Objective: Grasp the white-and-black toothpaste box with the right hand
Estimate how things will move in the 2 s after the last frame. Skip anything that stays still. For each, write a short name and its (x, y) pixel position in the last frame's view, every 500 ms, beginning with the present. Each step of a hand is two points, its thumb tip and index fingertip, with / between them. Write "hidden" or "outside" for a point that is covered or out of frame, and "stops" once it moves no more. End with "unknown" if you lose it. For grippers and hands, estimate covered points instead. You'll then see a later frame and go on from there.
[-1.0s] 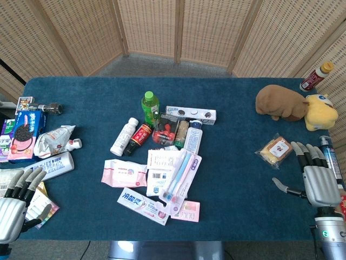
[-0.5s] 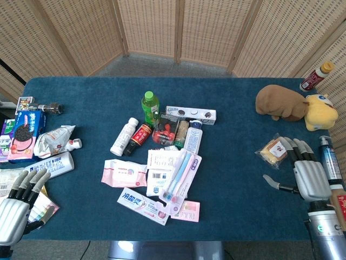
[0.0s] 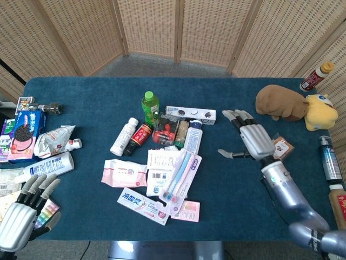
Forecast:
white-and-black toothpaste box: (191, 115) (191, 115) (191, 115) (191, 115) (200, 112)
right hand: (218, 151)/(223, 112) (202, 133)/(204, 101) (204, 129)/(205, 99) (207, 129)/(207, 106) (219, 127)/(217, 109)

